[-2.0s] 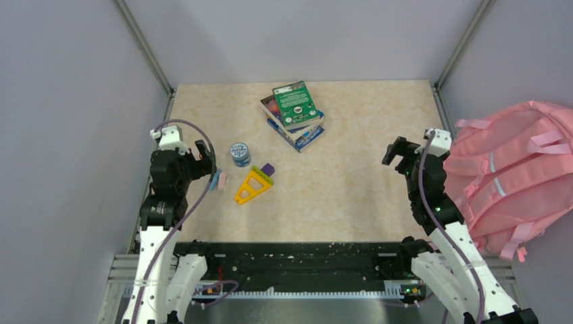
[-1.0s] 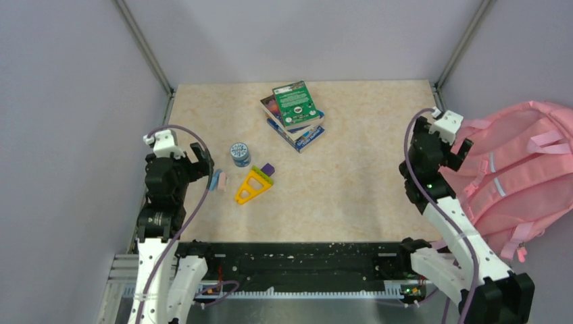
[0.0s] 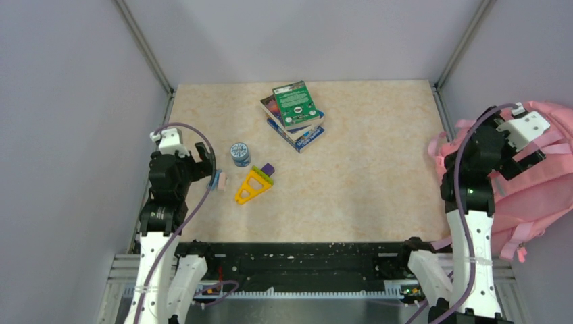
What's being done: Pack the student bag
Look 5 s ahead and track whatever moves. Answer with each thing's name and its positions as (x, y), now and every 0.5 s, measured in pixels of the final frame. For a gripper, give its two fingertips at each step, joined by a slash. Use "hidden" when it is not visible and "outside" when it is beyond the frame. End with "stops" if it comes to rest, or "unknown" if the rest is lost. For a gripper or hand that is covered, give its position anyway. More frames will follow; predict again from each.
pink backpack: (509, 176) (509, 176) (509, 176) (508, 176) (503, 170) (461, 154) (427, 154) (392, 155) (363, 155) stops
robot's left gripper: (183, 161)/(210, 155) (184, 160)/(211, 155) (185, 160)/(212, 155) (185, 160)/(212, 155) (185, 160)/(212, 155) (195, 157)/(221, 154) (221, 158)/(240, 154) (225, 156)/(243, 153) (215, 156)/(237, 155) (241, 167)/(263, 170) (280, 181)/(299, 183)
robot's right gripper: (501, 126)/(530, 154) (496, 124)/(525, 152) (517, 130)/(544, 162) (537, 134)/(550, 150) (532, 125)/(533, 125) (448, 93)/(448, 93) (337, 122)/(338, 122) (286, 159)/(288, 159) (267, 174)/(288, 162) (329, 171)/(354, 170) (365, 184)/(390, 193)

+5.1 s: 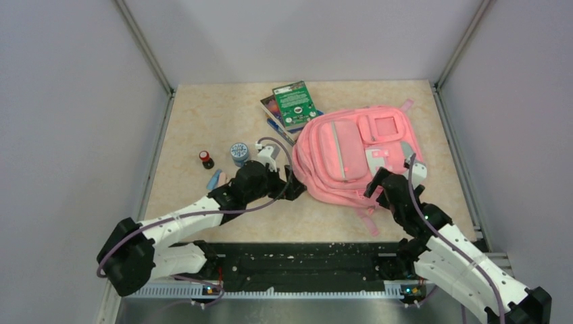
pink backpack: (360, 156) (360, 156) (359, 156) (352, 154) (346, 146) (351, 146) (358, 148) stops
dark book with red cover picture: (290, 115) (290, 115) (290, 114) (287, 112) (281, 106) stops
robot's left gripper: (287, 184)/(306, 187) (304, 192)/(323, 197) (312, 196)/(330, 205) (323, 199)/(340, 211) (339, 208)/(352, 216) (350, 195)/(364, 203) (359, 189)/(372, 198) (365, 185)/(370, 189) (368, 187)/(368, 187) (356, 189)/(356, 189) (343, 191)/(343, 191)
robot's right gripper: (369, 184)/(394, 195) (381, 189)/(403, 205) (377, 193)/(393, 205) (377, 188)/(378, 189) (369, 174)/(369, 175) (378, 169)/(378, 169) (381, 173)/(382, 173) (381, 173)/(381, 173) (380, 173)/(380, 174) (377, 175)/(378, 176) (376, 178)/(376, 178)

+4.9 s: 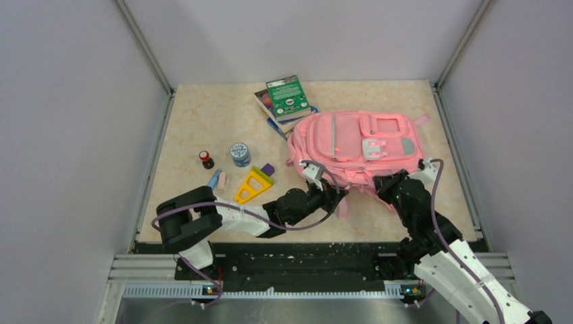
pink backpack: (355, 150) (355, 150) (355, 151) (354, 152) (349, 155) (348, 157) (347, 158) (347, 159) (348, 159) (343, 162) (330, 167)
robot's left gripper: (347, 190)/(347, 190) (333, 190)/(333, 190) (312, 183)/(312, 183) (304, 182)/(304, 182) (302, 191)/(302, 191) (301, 193)/(301, 193) (300, 194)/(300, 194) (299, 195)/(299, 195) (299, 189)/(299, 189) (295, 172)/(295, 172) (271, 163)/(271, 163)
robot's right gripper: (377, 177)/(377, 177) (377, 179)/(377, 180) (379, 180)/(380, 181) (377, 180)/(385, 184) (357, 181)/(382, 184) (316, 192)/(337, 177) (314, 194)/(330, 181) (312, 192)/(322, 183) (320, 181)/(321, 181) (331, 179)/(331, 179) (338, 179)/(338, 179)

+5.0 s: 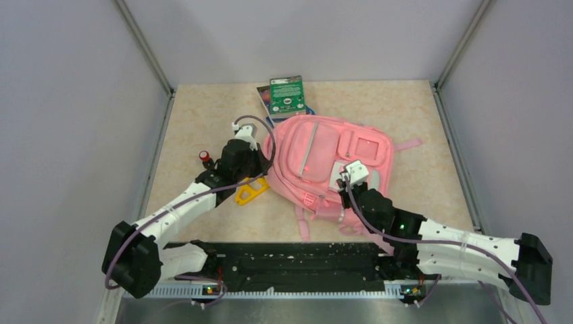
pink backpack: (329, 166) (339, 172) (345, 171) (348, 172) (349, 174) (351, 176) (351, 177) (352, 179) stops
robot's left gripper: (271, 164)/(271, 164) (285, 172)/(285, 172) (293, 175)/(293, 175) (294, 177)/(294, 177) (295, 177)/(295, 177) (295, 180)/(295, 180) (291, 179)/(291, 179) (268, 169)/(277, 168) (267, 175)/(281, 184) (283, 187)/(296, 201) (292, 188)/(302, 199)
robot's right gripper: (338, 179)/(338, 179) (315, 193)/(333, 180) (292, 195)/(311, 178) (304, 184)/(307, 182) (309, 188)/(310, 187) (314, 196)/(315, 195) (314, 199)/(315, 198) (317, 203)/(317, 202) (322, 207)/(323, 206) stops

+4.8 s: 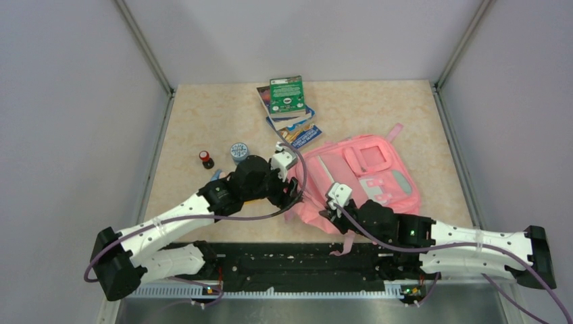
pink backpack: (355, 182) (354, 182) (353, 182) (349, 185) (349, 189) (350, 190) (350, 190) (350, 190) (351, 191) (351, 195) (351, 198)
robot's left gripper: (289, 186)/(302, 198) (295, 193)/(298, 196) (289, 188)/(289, 188) (274, 173)/(274, 173) (283, 182)/(283, 182) (284, 183)/(284, 183) (284, 183)/(284, 183) (284, 183)/(284, 183) (284, 182)/(284, 182) (284, 173)/(284, 173) (291, 167)/(291, 167)
robot's right gripper: (321, 209)/(321, 208) (321, 209)/(321, 208) (319, 207)/(320, 206) (318, 207)/(318, 206) (306, 208)/(325, 189) (297, 196)/(312, 187) (297, 195)/(305, 190) (291, 199)/(303, 191) (303, 191)/(303, 191) (312, 195)/(312, 194) (316, 201)/(317, 200)

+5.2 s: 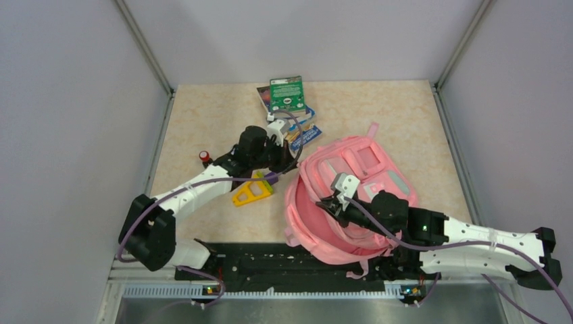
pink backpack: (351, 199) (349, 200) (348, 200) (360, 192) (381, 180) (382, 180) (380, 181) stops
green book: (286, 96) (286, 96) (286, 96) (286, 96) (286, 96) (286, 96) (286, 96) (286, 96) (286, 98) (287, 103) (288, 108)
robot's left gripper: (297, 163)/(297, 163) (309, 158)/(309, 158) (314, 155)/(314, 155) (288, 143)/(304, 150) (264, 140)/(285, 142) (261, 128)/(278, 121) (263, 115)/(278, 107) (264, 113)/(279, 106) (268, 116)/(278, 111) (268, 125)/(275, 121) (269, 132)/(281, 125)
robot's right gripper: (316, 201)/(317, 200) (316, 200)/(317, 199) (316, 198)/(317, 197) (337, 173)/(338, 172) (360, 155)/(361, 155) (354, 157)/(355, 157) stops

